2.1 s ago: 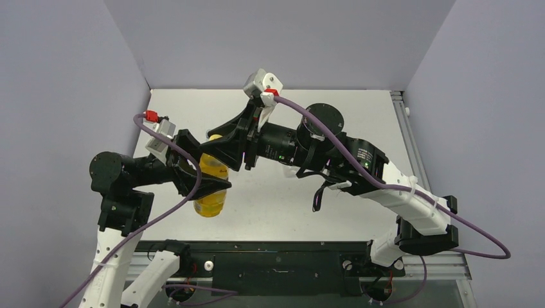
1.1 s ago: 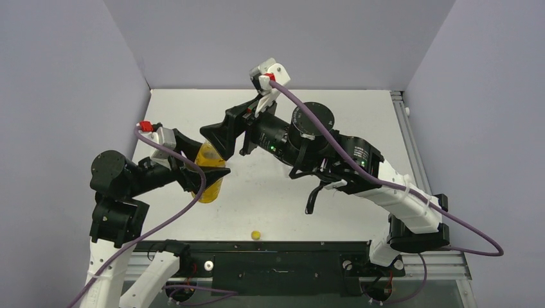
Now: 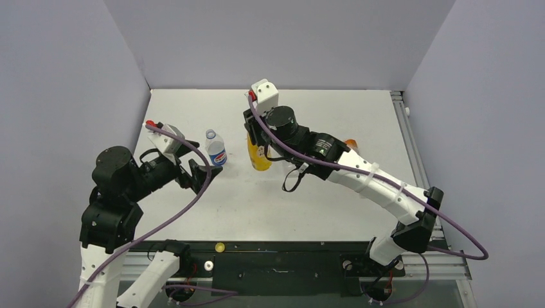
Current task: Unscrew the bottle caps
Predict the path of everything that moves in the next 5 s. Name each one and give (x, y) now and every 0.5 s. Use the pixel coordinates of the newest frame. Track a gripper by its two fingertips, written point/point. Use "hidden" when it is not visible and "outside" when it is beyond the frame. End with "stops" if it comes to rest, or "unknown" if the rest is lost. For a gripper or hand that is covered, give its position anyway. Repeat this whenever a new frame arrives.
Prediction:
clear bottle with white cap: (290, 155) (290, 155) (290, 155) (290, 155) (290, 155) (290, 155) (290, 155) (290, 155) (293, 149) (291, 140) (271, 143)
robot's left gripper: (202, 145)/(223, 166) (191, 146)/(215, 161) (190, 146)/(215, 161) (192, 147)/(217, 163) (193, 148)/(217, 163) (193, 148)/(217, 163) (194, 147)/(218, 164) (196, 147)/(219, 164) (203, 148)/(224, 166) (212, 145)/(229, 165) (224, 151)/(232, 177)
robot's right gripper: (247, 123)/(253, 120) (248, 130)/(253, 128) (246, 124)/(252, 122) (248, 128)/(255, 127) (243, 127)/(264, 123) (259, 108)/(284, 107) (278, 120)/(298, 120) (274, 137)/(294, 137) (280, 149)/(294, 148) (282, 108)/(299, 109) (248, 130)/(266, 125)

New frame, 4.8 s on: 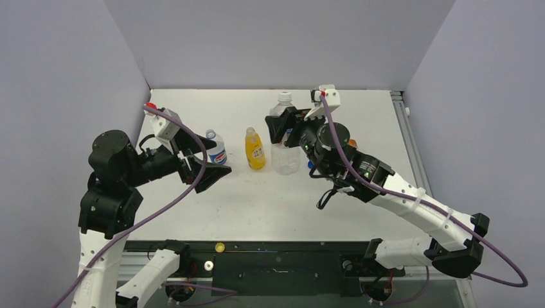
clear bottle with white cap: (284, 136) (254, 151) (231, 150) (211, 160) (214, 162) (214, 164) (214, 165) (215, 172) (213, 173) (210, 168) (209, 167)
robot's left gripper: (218, 146)/(232, 169) (230, 157)/(233, 181) (231, 159)/(227, 186) (229, 170)/(226, 185) (226, 167)/(228, 181) (223, 167)/(227, 182) (221, 164)/(228, 187) (223, 156)/(229, 185) (223, 162)/(227, 177) (218, 160)/(224, 174) (215, 156)/(223, 170)
robot's right gripper: (268, 117)/(285, 116) (234, 133)/(252, 125) (214, 133)/(227, 120) (190, 148)/(200, 132) (204, 134)/(225, 114) (209, 135)/(227, 117) (212, 140)/(217, 134) (211, 145)/(217, 139) (206, 148)/(226, 130) (206, 135)/(224, 123) (209, 136)/(226, 126)

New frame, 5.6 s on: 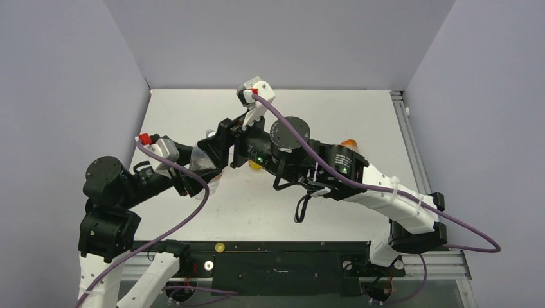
clear bottle with white cap: (207, 166) (209, 168) (215, 179) (216, 175) (209, 168) (207, 167) (212, 173) (214, 179) (212, 172) (206, 165) (206, 165)
robot's left gripper: (213, 154)/(221, 167) (215, 156)/(222, 169) (225, 167)/(227, 182) (226, 166)/(229, 180) (216, 156)/(223, 169) (214, 155)/(221, 169) (220, 161)/(225, 175) (226, 176)/(226, 192) (216, 157)/(223, 170) (213, 154)/(221, 167) (213, 154)/(221, 167)
robot's right gripper: (199, 142)/(213, 134) (203, 141)/(210, 136) (211, 155)/(215, 147) (214, 155)/(231, 129) (199, 139)/(219, 124) (201, 142)/(208, 136) (204, 146)/(210, 140) (211, 167)/(214, 151) (200, 133)/(223, 115) (197, 136)/(205, 130) (195, 138)/(202, 133)

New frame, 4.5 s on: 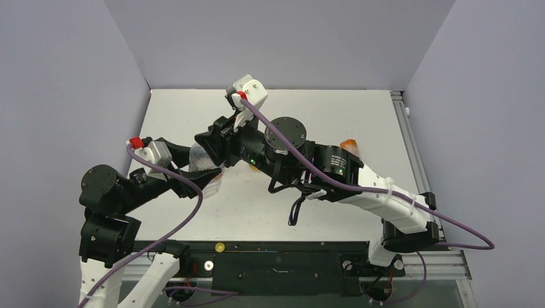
robot's left gripper: (213, 154)/(221, 167) (213, 154)/(221, 167) (217, 158)/(224, 171) (225, 181)/(223, 198) (221, 158)/(226, 172) (204, 148)/(214, 161) (205, 147)/(215, 160) (208, 146)/(218, 158) stops
robot's right gripper: (197, 136)/(204, 131) (195, 138)/(202, 133) (197, 141)/(203, 135) (200, 172)/(199, 163) (203, 157)/(220, 131) (188, 138)/(205, 128) (191, 133)/(198, 128) (192, 128)/(200, 124) (185, 129)/(194, 124) stops

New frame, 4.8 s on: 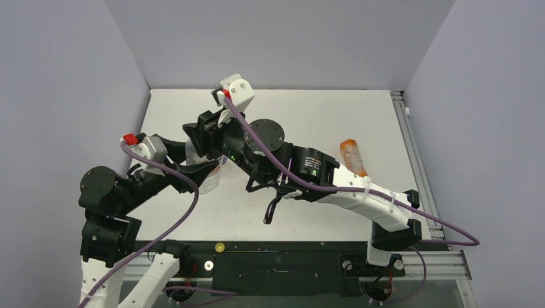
clear bottle with white cap: (204, 158) (211, 171) (209, 186) (212, 176) (209, 168) (211, 167) (211, 184) (210, 183) (205, 177) stops
robot's left gripper: (209, 148)/(218, 160) (218, 157)/(224, 171) (222, 178)/(219, 197) (224, 163)/(226, 179) (217, 155)/(223, 170) (217, 154)/(223, 168) (225, 176)/(223, 194) (222, 170)/(221, 187) (219, 167)/(220, 184) stops
robot's right gripper: (185, 126)/(193, 122) (189, 141)/(194, 134) (195, 174)/(193, 164) (198, 155)/(214, 121) (192, 131)/(205, 121) (192, 130)/(199, 124) (195, 166)/(193, 157) (230, 171)/(236, 139) (212, 204)/(215, 167) (206, 193)/(216, 158) (199, 202)/(207, 168)

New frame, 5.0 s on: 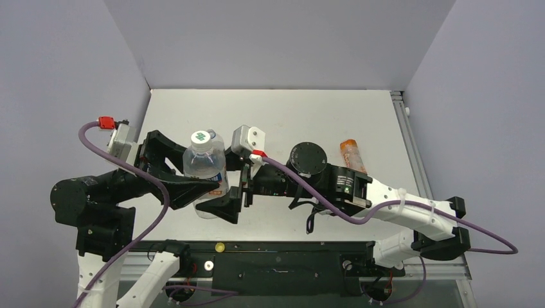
clear bottle with white cap: (206, 175) (207, 177) (211, 199) (212, 199) (211, 198) (210, 197) (210, 197) (210, 195) (212, 198) (209, 199) (215, 189)
robot's left gripper: (219, 165)/(218, 182) (210, 157)/(208, 198) (203, 139)/(199, 186) (205, 155)/(202, 179) (203, 161)/(200, 186) (205, 159)/(201, 188) (203, 165)/(201, 178) (202, 166)/(201, 178) (206, 166)/(205, 177) (206, 166)/(205, 176) (210, 152)/(211, 161)
robot's right gripper: (196, 203)/(203, 170) (193, 201)/(192, 185) (205, 227)/(203, 210) (204, 225)/(201, 208) (200, 227)/(198, 211) (207, 223)/(205, 206) (208, 223)/(206, 206) (205, 226)/(202, 195) (202, 213)/(197, 182) (197, 213)/(190, 189) (202, 194)/(202, 171)

